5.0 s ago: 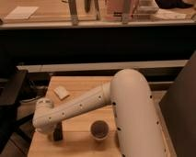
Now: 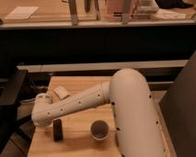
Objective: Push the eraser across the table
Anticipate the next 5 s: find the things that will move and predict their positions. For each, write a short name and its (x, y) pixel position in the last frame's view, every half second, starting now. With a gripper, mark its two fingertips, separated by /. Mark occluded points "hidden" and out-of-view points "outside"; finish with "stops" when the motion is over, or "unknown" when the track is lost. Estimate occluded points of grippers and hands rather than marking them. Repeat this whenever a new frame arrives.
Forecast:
robot's right gripper: (42, 129)/(40, 129) (42, 129)/(40, 129) (42, 129)/(40, 130) (42, 130)/(40, 131) (43, 132)/(41, 132) (44, 132)/(42, 133) (44, 133)/(43, 134) (44, 134)/(42, 135) (44, 135)/(42, 136) stops

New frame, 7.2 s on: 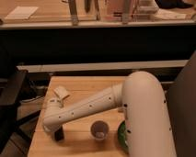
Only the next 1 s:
black eraser: (58, 130) (61, 129) (63, 128)
robot's right gripper: (48, 135)/(47, 136) (56, 132)/(54, 133) (64, 129)/(62, 129)

